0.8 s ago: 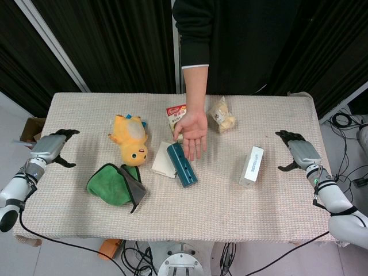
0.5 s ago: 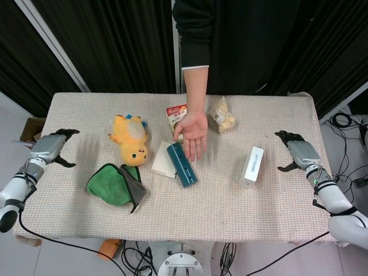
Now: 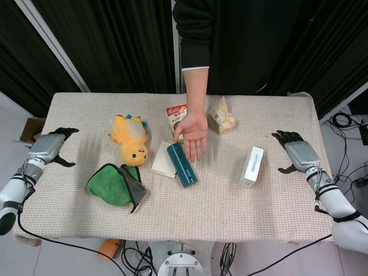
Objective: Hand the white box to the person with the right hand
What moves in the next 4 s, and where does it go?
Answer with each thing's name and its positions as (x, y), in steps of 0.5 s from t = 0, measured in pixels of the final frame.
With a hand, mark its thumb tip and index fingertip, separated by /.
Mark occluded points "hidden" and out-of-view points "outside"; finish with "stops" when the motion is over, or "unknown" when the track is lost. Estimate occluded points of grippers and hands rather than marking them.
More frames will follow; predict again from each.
white cardboard box: (252, 167) (252, 167) (252, 168) (249, 164) (231, 149) (207, 136) (201, 136) (200, 140) (200, 140)
left robot hand: (75, 164)/(79, 131) (60, 167)/(53, 132) (61, 178)/(55, 144) (61, 185)/(55, 151) (61, 186)/(55, 151) (60, 187)/(55, 152) (61, 188)/(55, 153) (61, 188)/(56, 154) (55, 190)/(49, 154)
right robot hand: (278, 169)/(271, 134) (267, 175)/(247, 147) (257, 178)/(242, 157) (251, 175)/(238, 157) (233, 162)/(219, 141) (207, 150)/(194, 129) (202, 149)/(182, 121) (206, 152)/(183, 119) (268, 166)/(261, 127)
person's hand: (175, 142)/(188, 160) (175, 139)/(188, 155) (175, 137)/(187, 154) (174, 136)/(188, 153) (177, 138)/(191, 155) stops

